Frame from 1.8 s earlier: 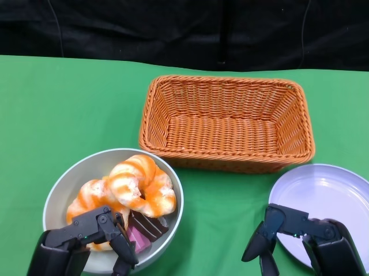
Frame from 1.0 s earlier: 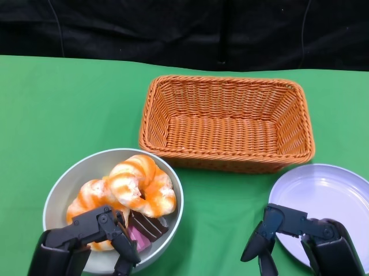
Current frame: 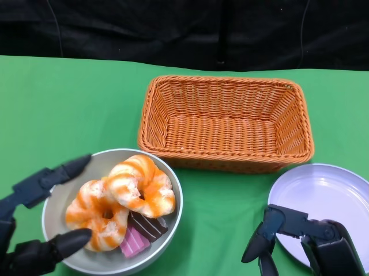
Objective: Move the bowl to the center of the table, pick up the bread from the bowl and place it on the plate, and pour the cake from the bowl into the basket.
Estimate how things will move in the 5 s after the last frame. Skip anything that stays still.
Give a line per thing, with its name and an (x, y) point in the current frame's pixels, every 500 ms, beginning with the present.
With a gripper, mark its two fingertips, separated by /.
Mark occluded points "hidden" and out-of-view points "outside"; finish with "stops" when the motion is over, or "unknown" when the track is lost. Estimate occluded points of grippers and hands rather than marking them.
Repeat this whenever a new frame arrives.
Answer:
pale blue bowl: (113, 212) (113, 212) (113, 212) (114, 212) (119, 212) (146, 213) (168, 214) (181, 216) (190, 216) (197, 216) (203, 216)
ring-shaped striped bread: (142, 186) (142, 186) (142, 186) (143, 186) (148, 186) (174, 187) (195, 189) (207, 190) (212, 190) (214, 186) (216, 183)
ring-shaped striped bread: (98, 215) (98, 215) (98, 215) (98, 215) (104, 215) (129, 216) (150, 217) (162, 218) (171, 220) (176, 221) (182, 223)
chocolate cake slice: (149, 224) (149, 224) (149, 224) (150, 224) (155, 225) (179, 226) (199, 227) (211, 228) (219, 228) (225, 225) (230, 222)
purple-pink cake slice: (130, 238) (130, 238) (130, 238) (131, 238) (136, 238) (160, 240) (181, 241) (193, 243) (202, 243) (208, 242) (214, 241)
yellow cake slice: hidden hidden hidden hidden hidden hidden (158, 195) (169, 197) (175, 200) (176, 201) (178, 203)
left gripper: (91, 232)/(91, 156) (68, 215)/(60, 159) (45, 197)/(30, 162) (43, 186)/(33, 176) (57, 181)/(58, 193) (83, 181)/(85, 193) (106, 182)/(107, 195) (121, 185)/(123, 197) (131, 191)/(133, 197) (137, 201)/(141, 198) (144, 211)/(149, 200)
right gripper: (263, 227)/(243, 261) (263, 227)/(244, 262) (263, 227)/(244, 262) (264, 227)/(245, 262) (265, 228)/(246, 259) (262, 230)/(242, 245) (239, 239)/(221, 215) (204, 249)/(186, 176) (201, 238)/(180, 169) (207, 222)/(185, 170) (212, 206)/(189, 172)

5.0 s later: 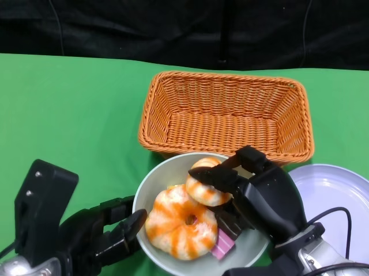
pale blue bowl: (203, 216) (202, 218) (200, 219) (199, 220) (199, 220) (199, 220) (199, 220) (199, 220) (199, 220) (199, 220) (196, 222)
ring-shaped striped bread: (216, 183) (232, 175) (248, 166) (264, 167) (280, 182) (296, 197) (307, 193) stops
ring-shaped striped bread: (182, 223) (181, 225) (181, 228) (180, 230) (180, 230) (180, 230) (180, 230) (180, 230) (180, 230) (180, 230) (178, 238)
chocolate cake slice: (230, 222) (228, 220) (225, 217) (224, 216) (224, 216) (224, 216) (224, 216) (224, 216) hidden hidden hidden
yellow cake slice: (178, 203) (176, 206) (175, 208) (174, 210) (174, 210) (174, 210) (174, 210) (174, 210) (174, 210) (174, 210) (171, 214)
left gripper: (144, 211)/(149, 200) (137, 209)/(138, 192) (129, 208)/(127, 185) (123, 207)/(120, 182) (118, 208)/(117, 183) (114, 209)/(115, 185) (112, 209)/(114, 186) (113, 208)/(115, 184) (115, 207)/(116, 183) (119, 208)/(115, 183) (122, 211)/(116, 185)
right gripper: (212, 206)/(189, 172) (229, 198)/(210, 168) (247, 190)/(230, 165) (262, 192)/(250, 163) (274, 210)/(268, 165) (286, 227)/(287, 167) (284, 228)/(297, 155) (226, 228)/(234, 129) (195, 254)/(182, 168) (180, 266)/(158, 191) (181, 257)/(159, 218)

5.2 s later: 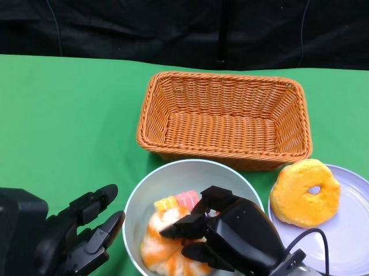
ring-shaped striped bread: (177, 244) (183, 250) (185, 249) (185, 249) (185, 249) (187, 255) (191, 242) (204, 217) (250, 185) (283, 182) (311, 186)
yellow cake slice: (169, 216) (171, 221) (171, 221) (171, 221) (171, 221) (171, 228) hidden (171, 229) stops
left gripper: (123, 212)/(116, 186) (126, 212)/(119, 186) (126, 212)/(119, 186) (127, 213)/(119, 186) (127, 213)/(119, 186) (128, 219)/(121, 191) (129, 219)/(123, 190) (131, 214)/(127, 184) (127, 212)/(123, 184) stops
right gripper: (182, 251)/(160, 233) (196, 250)/(184, 254) (201, 249)/(187, 241) (198, 249)/(170, 215) (191, 270)/(158, 193) (183, 263)/(160, 240) (195, 250)/(184, 252) (212, 225)/(205, 228) (258, 194)/(251, 192) (284, 192)/(277, 180) (305, 198)/(297, 174)

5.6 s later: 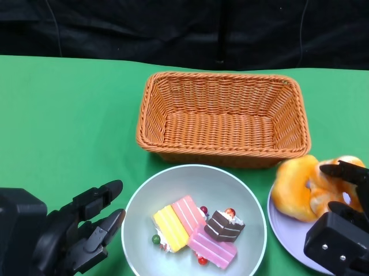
pale blue bowl: (195, 229) (195, 229) (195, 229) (195, 229) (195, 229) (195, 229) (195, 229) (195, 229) (195, 229) (193, 225) (190, 213)
ring-shaped striped bread: (344, 191) (353, 206) (361, 221) (368, 233) stops
chocolate cake slice: (225, 225) (225, 225) (225, 225) (225, 225) (225, 225) (225, 225) (225, 225) (225, 225) (225, 225) (222, 218) (214, 199)
purple-pink cake slice: (213, 247) (213, 247) (213, 247) (213, 247) (213, 247) (213, 247) (213, 247) (213, 247) (213, 247) (212, 241) (209, 225)
salmon-pink cake slice: (190, 215) (190, 215) (190, 215) (190, 215) (190, 215) (190, 215) (190, 215) (190, 215) (190, 215) (189, 211) (187, 202)
yellow cake slice: (171, 229) (171, 229) (171, 229) (171, 229) (171, 229) (171, 229) (171, 229) (171, 229) (171, 229) (172, 226) (174, 220)
left gripper: (124, 210)/(121, 182) (124, 210)/(121, 182) (124, 210)/(121, 182) (124, 210)/(121, 182) (124, 210)/(121, 182) (128, 215)/(123, 176) (136, 233)/(137, 162) (129, 255)/(148, 197) (126, 259)/(144, 227) (129, 263)/(149, 229) (137, 266)/(148, 221)
right gripper: (329, 205)/(320, 167) (324, 206)/(325, 159) (320, 207)/(330, 151) (316, 210)/(332, 149) (312, 216)/(322, 166) (297, 217)/(308, 157) (286, 221)/(287, 164) (305, 215)/(295, 193) (308, 219)/(296, 214) (304, 222)/(292, 218) (304, 224)/(291, 220)

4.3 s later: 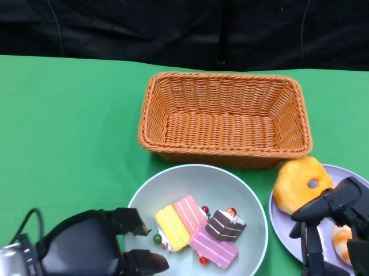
pale blue bowl: (195, 229) (191, 218) (193, 213) (213, 257) (211, 238) (203, 221) (195, 213) (195, 213) (195, 213) (195, 212) (195, 207)
chocolate cake slice: (225, 225) (217, 206) (217, 198) hidden (235, 243) (227, 235) (223, 219) (223, 219) (223, 218) (222, 215) (223, 208)
purple-pink cake slice: (213, 247) (210, 231) (212, 225) hidden (209, 252) (203, 239) (205, 235) (205, 235) (205, 235) (205, 232) (206, 227)
salmon-pink cake slice: (190, 215) (188, 206) (191, 203) (220, 251) (219, 224) (217, 204) (202, 202) (202, 202) (202, 201) (201, 199) (201, 193)
yellow cake slice: (171, 229) (173, 223) (177, 222) (195, 250) (192, 222) (193, 197) (179, 204) (179, 204) (179, 204) (178, 202) (178, 198)
left gripper: (126, 262)/(150, 232) (133, 265)/(149, 224) (141, 267)/(146, 217) (142, 261)/(140, 217) (144, 232)/(132, 196) (140, 204)/(130, 170) (114, 228)/(129, 183) (100, 254)/(148, 169) (112, 272)/(158, 191) (130, 265)/(155, 206) (145, 257)/(151, 214)
right gripper: (304, 221)/(292, 217) (304, 224)/(291, 219) (304, 225)/(291, 221) (305, 225)/(293, 220) (307, 229)/(294, 225) (307, 231)/(295, 226) (305, 232)/(293, 228) (307, 232)/(293, 228) (307, 233)/(292, 229) stops

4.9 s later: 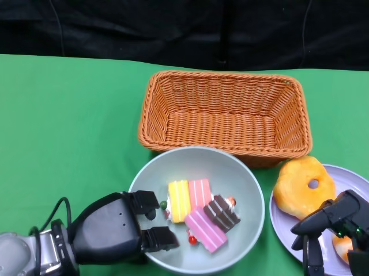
pale blue bowl: (195, 211) (193, 190) (199, 165) (228, 127) (247, 98) (240, 85) (212, 90) (199, 95) (206, 92) (208, 122) (190, 173)
chocolate cake slice: (222, 213) (226, 188) (235, 158) (250, 109) hidden hidden hidden hidden hidden hidden hidden
purple-pink cake slice: (205, 231) (210, 210) (221, 185) hidden hidden hidden hidden hidden hidden hidden hidden
salmon-pink cake slice: (201, 197) (201, 178) (207, 154) hidden hidden hidden hidden hidden hidden hidden hidden
yellow cake slice: (178, 201) (177, 187) (183, 169) hidden hidden hidden hidden hidden hidden hidden hidden
left gripper: (144, 259)/(152, 217) (149, 252)/(146, 202) (163, 239)/(149, 183) (201, 196)/(182, 139) (231, 153)/(207, 102) (232, 117)/(202, 85) (193, 99)/(176, 84) (166, 100)/(163, 87) (179, 113)/(164, 91) (186, 168)/(168, 120) (158, 222)/(153, 168)
right gripper: (306, 235)/(291, 231) (306, 235)/(291, 231) (304, 236)/(289, 232) (300, 243)/(282, 238) (299, 248)/(282, 242) (300, 249)/(283, 244) (300, 251)/(284, 246) (300, 251)/(284, 247) (299, 252)/(283, 247) (295, 253)/(280, 249) (294, 252)/(280, 248)

